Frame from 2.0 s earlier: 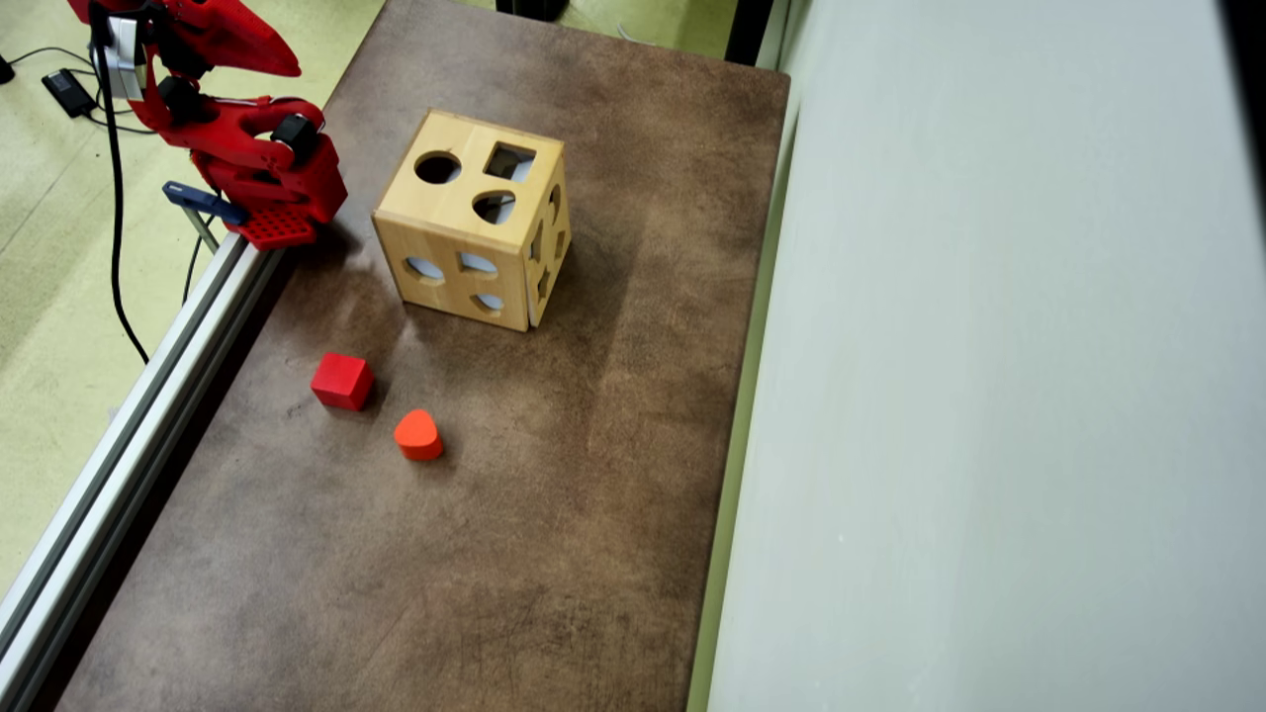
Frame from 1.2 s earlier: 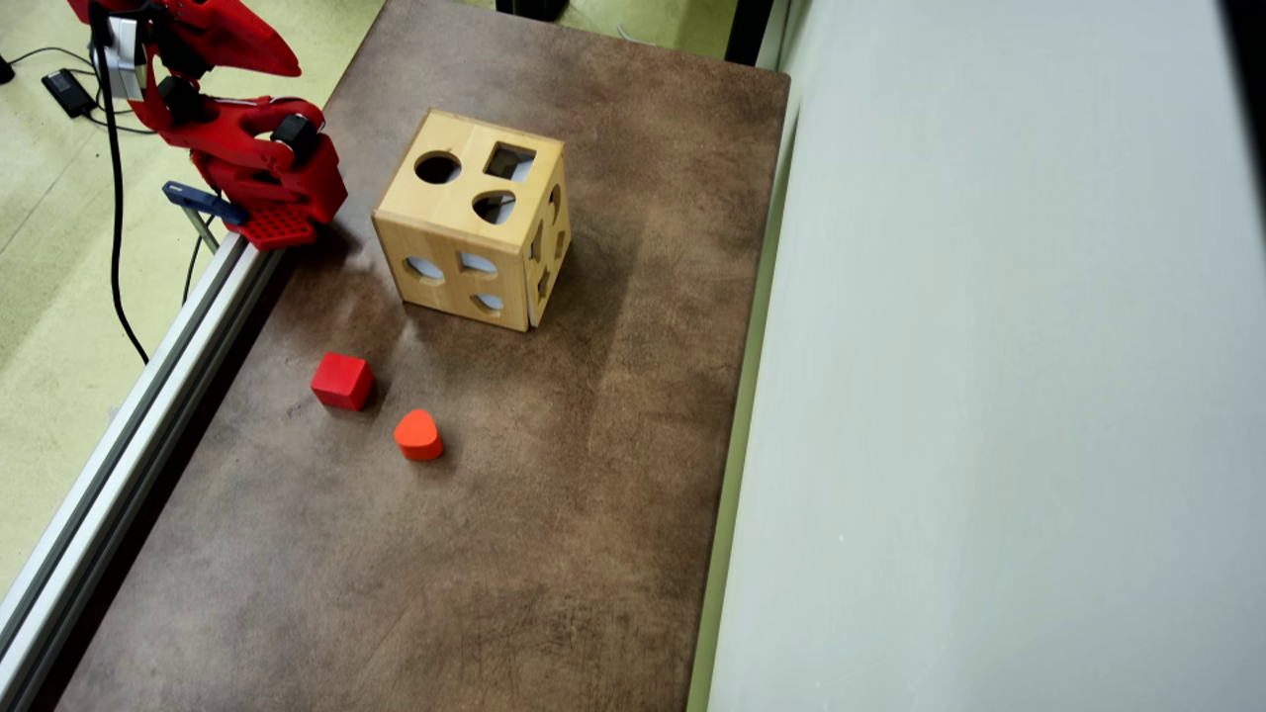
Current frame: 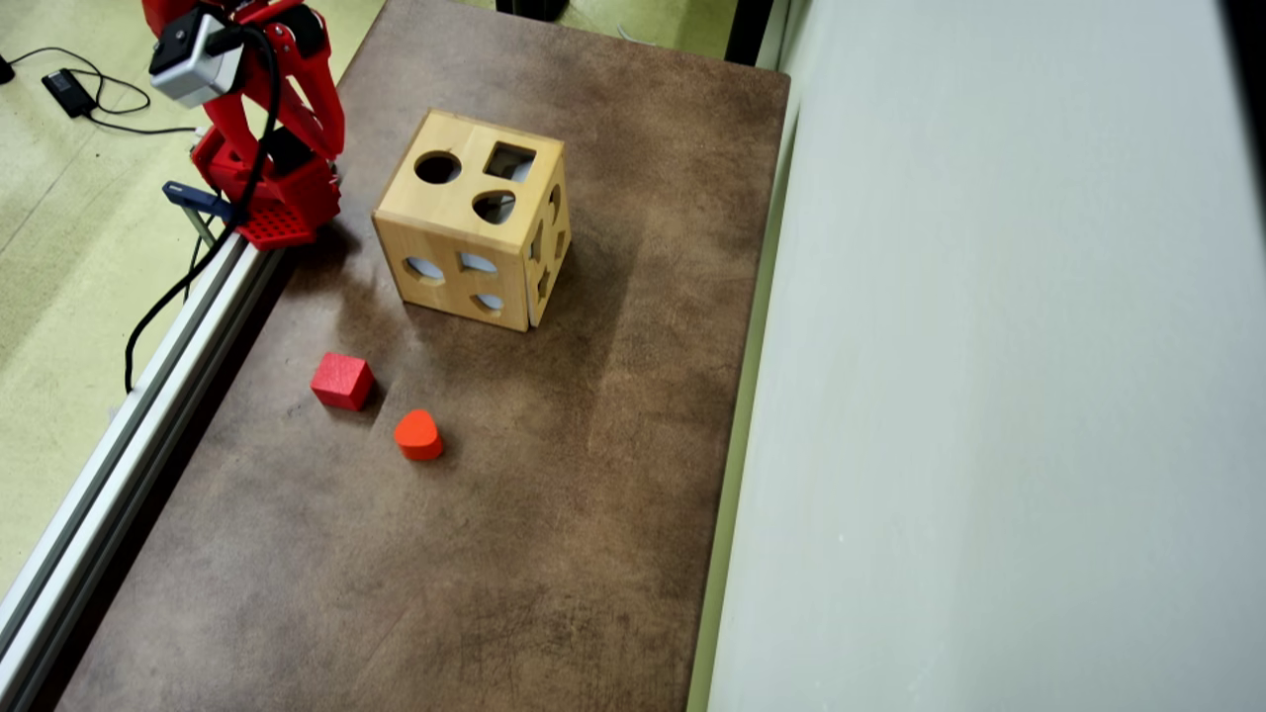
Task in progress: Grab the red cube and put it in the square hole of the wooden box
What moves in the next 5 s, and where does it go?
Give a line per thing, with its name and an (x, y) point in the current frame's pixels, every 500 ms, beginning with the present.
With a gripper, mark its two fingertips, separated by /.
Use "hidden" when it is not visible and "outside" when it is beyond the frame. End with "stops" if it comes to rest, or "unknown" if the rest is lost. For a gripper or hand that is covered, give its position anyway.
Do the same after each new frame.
gripper: (359, 157)/(358, 158) (307, 260)/(307, 262) (332, 323)/(331, 324) (343, 350)/(343, 351) (338, 355)/(337, 356) (342, 368)/(341, 369) (334, 347)/(321, 361) (327, 354)/(299, 397) (328, 351)/(304, 395) (330, 349)/(308, 393) (333, 361)/(310, 404)

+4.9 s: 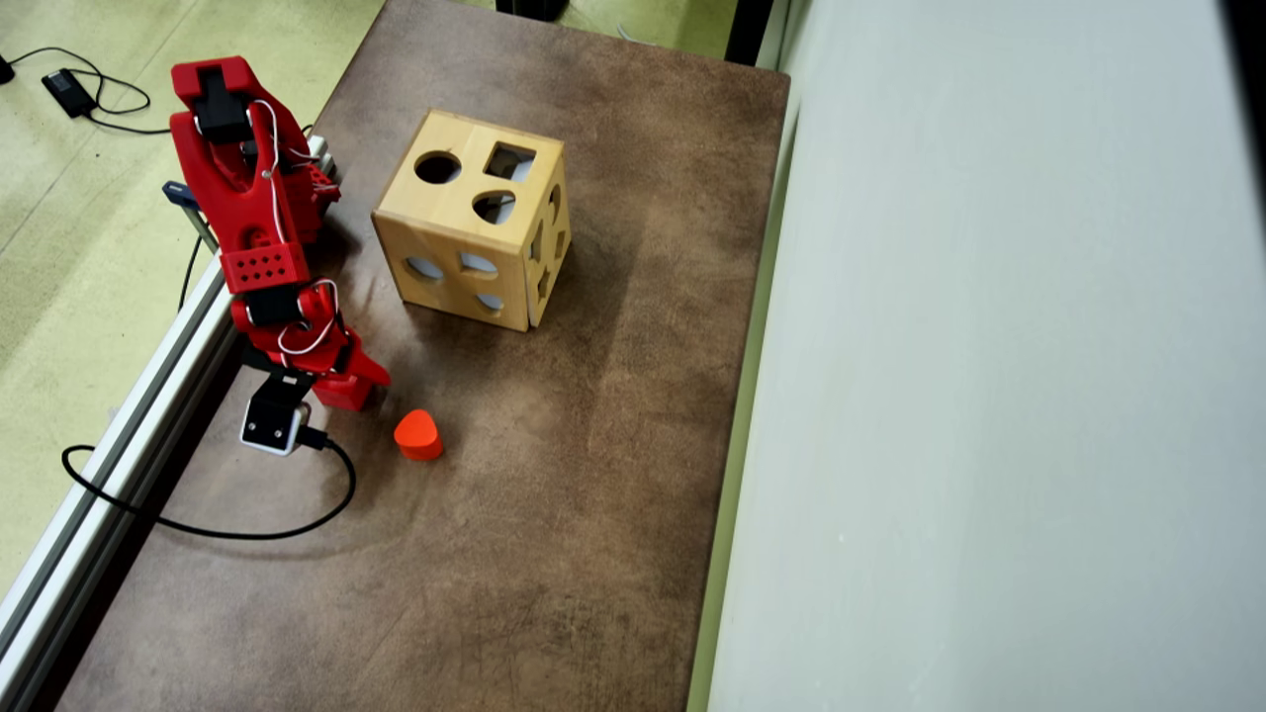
red cube: (342, 382) (342, 382) (341, 387) (340, 387) (337, 374) (316, 324) (293, 259) (279, 220) (350, 192) (388, 196) (431, 178)
gripper: (333, 360)/(310, 403) (332, 361)/(309, 405) (328, 368)/(311, 397) (332, 382)/(317, 408) (333, 380)/(318, 405) (312, 324)/(297, 350) (288, 260)/(271, 284) (276, 231)/(255, 251) (347, 203)/(328, 224) (381, 200)/(363, 222) (417, 178)/(400, 200)

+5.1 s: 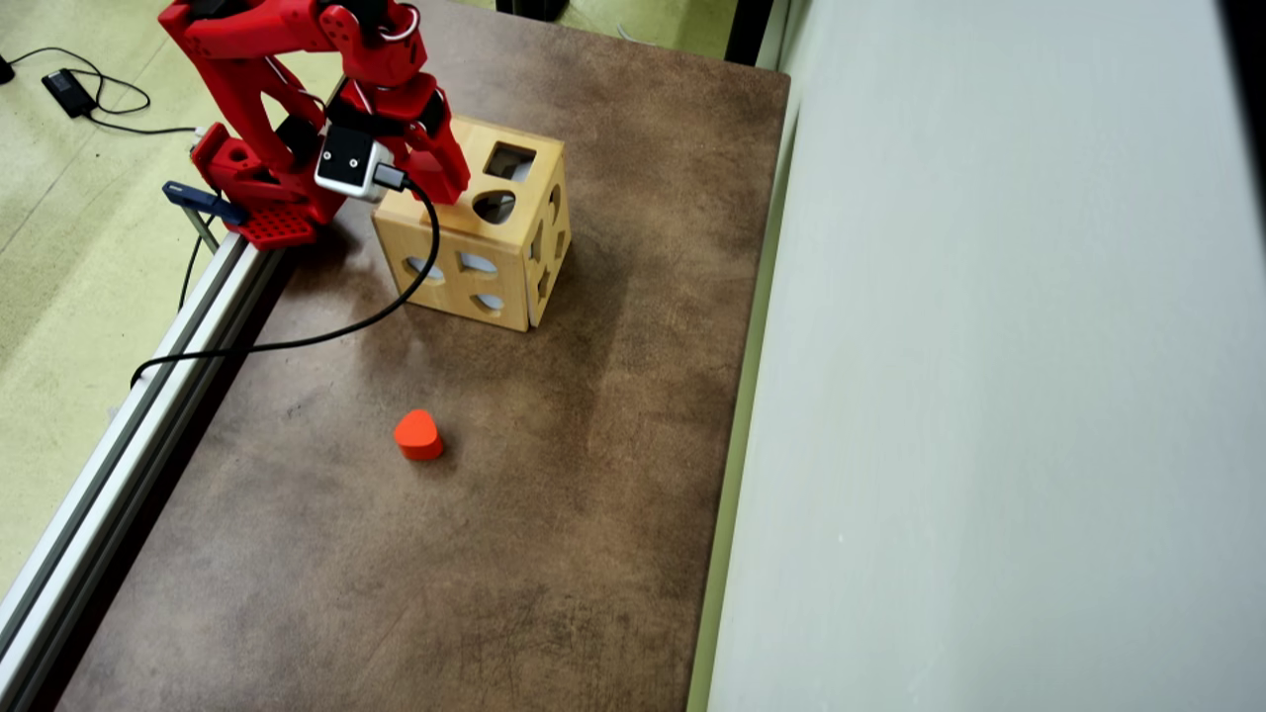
red cube: (439, 174) (468, 157) (487, 145) (494, 140) (498, 133) (499, 135) (501, 146) (504, 154) (509, 144) stops
gripper: (427, 179)/(411, 201) (457, 160)/(442, 181) (479, 142)/(463, 164) (481, 149)/(465, 169) (488, 140)/(476, 161) (488, 141)/(477, 162) (488, 149)/(477, 171) (491, 160)/(478, 181) (497, 151)/(485, 172) stops

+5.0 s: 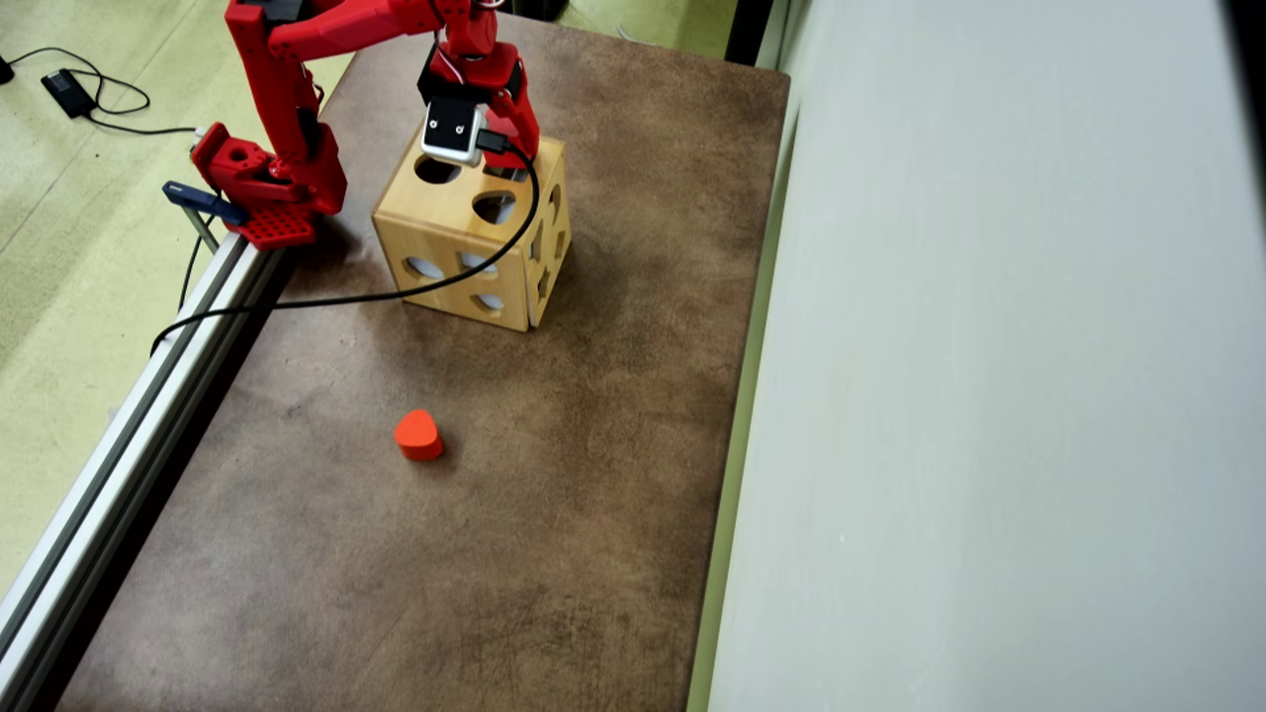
gripper: (498, 145)/(486, 167) (496, 146)/(484, 167) (490, 152)/(476, 172) (490, 152)/(476, 172) (491, 147)/(478, 167) (491, 147)/(477, 168) (490, 148)/(474, 175) (490, 150)/(475, 178) (503, 162)/(495, 191) (504, 158)/(500, 188) (510, 140)/(509, 146)

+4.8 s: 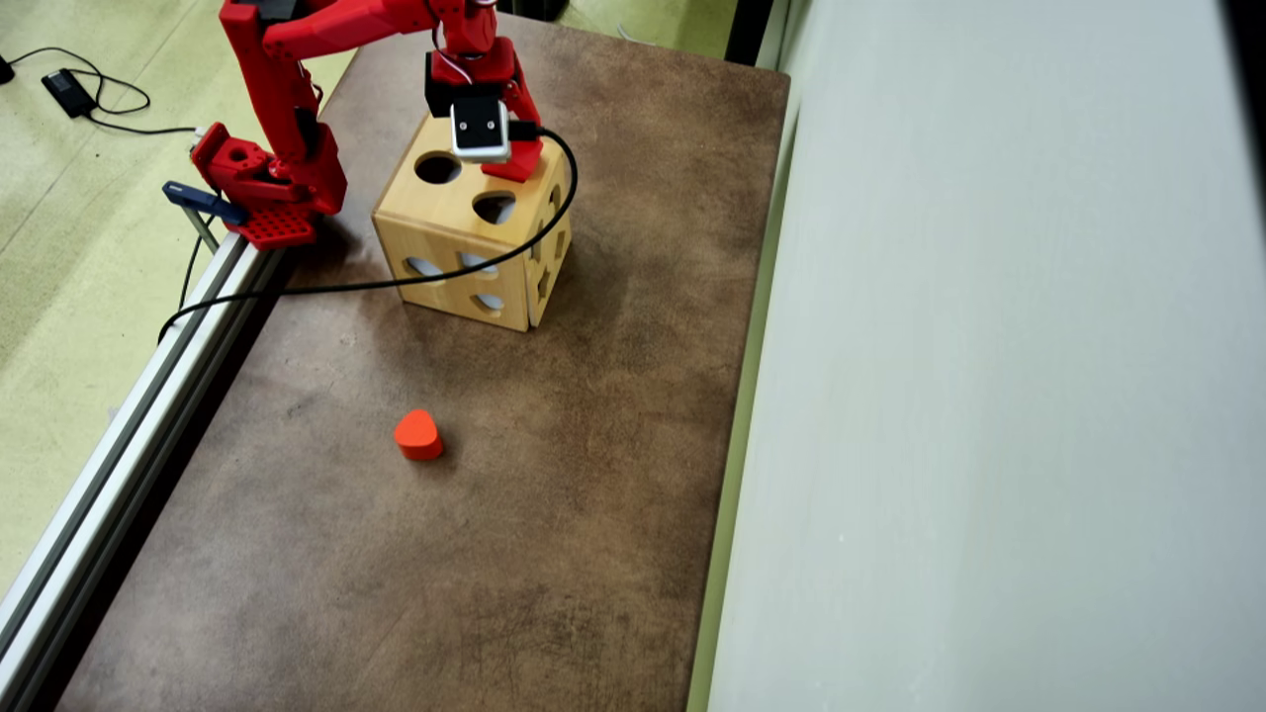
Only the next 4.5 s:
gripper: (505, 151)/(502, 174) (504, 139)/(503, 140) (491, 123)/(491, 124) (494, 152)/(494, 152) (497, 166)/(497, 166) (494, 141)/(494, 142) (493, 102)/(493, 102) (519, 119)/(519, 119) (511, 143)/(511, 143) (488, 147)/(488, 147)

